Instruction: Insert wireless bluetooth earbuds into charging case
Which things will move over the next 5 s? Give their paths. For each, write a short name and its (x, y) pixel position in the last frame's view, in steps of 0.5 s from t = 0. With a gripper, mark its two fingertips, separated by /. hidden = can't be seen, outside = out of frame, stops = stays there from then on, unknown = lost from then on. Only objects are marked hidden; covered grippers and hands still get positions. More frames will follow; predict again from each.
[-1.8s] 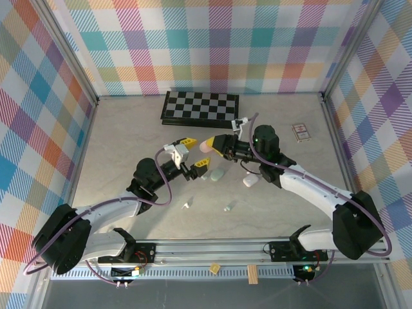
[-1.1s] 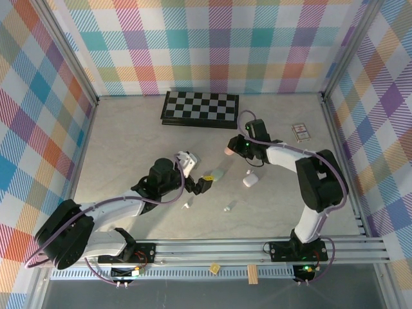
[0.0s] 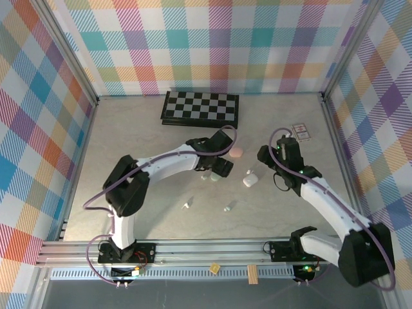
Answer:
mint green earbud charging case: (217, 174) (217, 174) (214, 171) (210, 165) hidden hidden hidden (210, 157) (208, 166) (208, 167) (207, 162)
robot's left gripper: (211, 157)/(227, 169) (216, 169)/(226, 177) (218, 171)/(225, 175) (210, 152)/(218, 151) (207, 151)/(213, 147) (205, 153)/(211, 148) (201, 154)/(211, 145) (198, 146)/(212, 146) (201, 164)/(208, 169) (206, 169)/(207, 171) (206, 164)/(208, 165)
robot's right gripper: (265, 149)/(278, 155) (273, 158)/(286, 164) (269, 159)/(283, 164) (243, 163)/(257, 161) (220, 165)/(232, 159) (207, 155)/(214, 151) (207, 153)/(211, 152) (213, 157)/(214, 155) (212, 166)/(212, 164) (211, 167)/(211, 165) (209, 160)/(210, 157)

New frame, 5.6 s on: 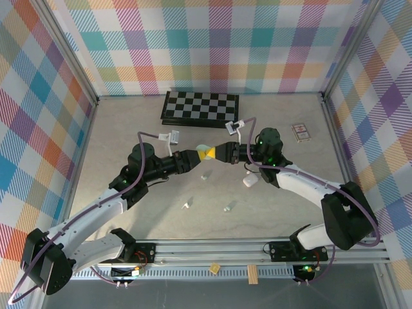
mint green earbud charging case: (205, 152) (214, 145) (217, 156) (216, 160) (215, 162) (214, 161) stops
robot's left gripper: (201, 154)/(204, 154) (185, 150)/(200, 171) (205, 153)/(211, 173) (215, 153)/(215, 171) (218, 158)/(217, 171) (218, 161)/(218, 170) (218, 158)/(217, 171) (218, 157)/(217, 169) stops
robot's right gripper: (208, 148)/(209, 147) (217, 143)/(218, 144) (220, 153)/(220, 154) (219, 159)/(219, 160) (216, 159)/(216, 160) (216, 159)/(216, 160) (215, 158)/(215, 160) (214, 156)/(214, 158) (214, 156)/(214, 157) (215, 152)/(215, 157) (219, 145)/(227, 142)

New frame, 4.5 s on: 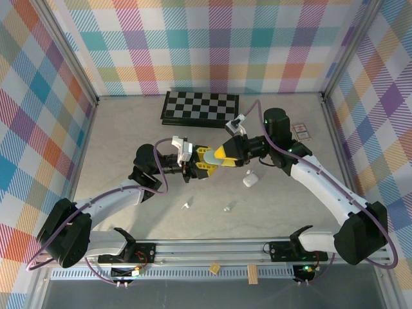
mint green earbud charging case: (213, 158) (212, 159) (212, 158) (212, 158) (211, 157) (210, 157) (210, 157) (210, 159) (208, 158) (207, 156) (203, 154)
robot's left gripper: (218, 157)/(218, 166) (216, 158)/(217, 167) (216, 158)/(217, 167) (216, 158)/(216, 167) (215, 158)/(216, 166) (215, 158)/(215, 166) (215, 161)/(215, 169) (214, 162)/(214, 170) (212, 161)/(213, 170) (210, 158)/(211, 166) (205, 155)/(207, 164)
robot's right gripper: (215, 153)/(215, 157) (219, 145)/(226, 142) (212, 161)/(222, 142) (212, 160)/(222, 141) (212, 157)/(224, 139) (212, 154)/(225, 135) (212, 141)/(227, 123) (221, 141)/(236, 123) (241, 153)/(259, 152) (231, 195)/(246, 198) (217, 209)/(232, 213)

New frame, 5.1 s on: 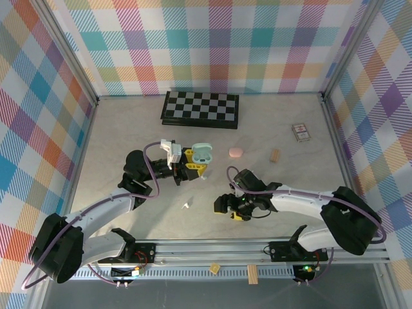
mint green earbud charging case: (202, 154) (199, 152) (195, 151) (194, 150) (194, 150) (193, 150) (192, 149) (175, 139) (171, 136) stops
mint green earbud: (228, 208) hidden hidden hidden hidden hidden (235, 188) hidden hidden hidden hidden
robot's left gripper: (205, 155)/(206, 164) (205, 156)/(206, 165) (198, 153)/(200, 161) (196, 151)/(199, 159) (196, 152)/(199, 160) (196, 152)/(199, 160) (195, 151)/(197, 159) (177, 141)/(182, 147) (173, 137)/(178, 144) stops
robot's right gripper: (216, 209)/(231, 213) (212, 195)/(227, 198) (216, 198)/(230, 197) (221, 199)/(229, 198) (223, 197)/(226, 196) (226, 192)/(230, 190) (230, 182)/(237, 180) (230, 183)/(238, 179) (232, 186)/(239, 181) (232, 184)/(238, 180) (235, 184)/(240, 180)

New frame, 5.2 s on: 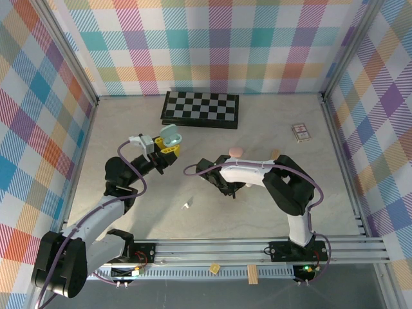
robot's right gripper: (236, 183)/(241, 180) (238, 183)/(242, 180) (238, 181)/(241, 179) (233, 181)/(236, 179) (234, 179)/(237, 179) (234, 187)/(238, 187) (238, 187)/(244, 187) (236, 185)/(243, 185) (234, 184)/(241, 185) stops

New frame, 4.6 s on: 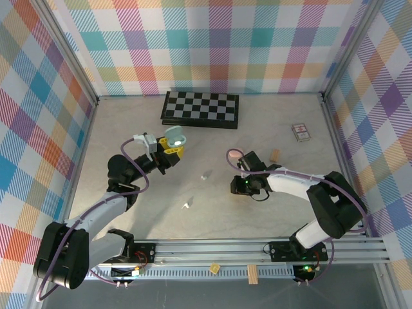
robot's right gripper: (234, 188)/(239, 188) (232, 185)/(240, 186) (230, 184)/(238, 184) (230, 187)/(236, 187) (229, 188)/(233, 188) (227, 188)/(232, 188) (227, 188)/(233, 188) (230, 187)/(234, 187) (237, 187)/(246, 188) (237, 186)/(248, 186) (227, 193)/(236, 193)

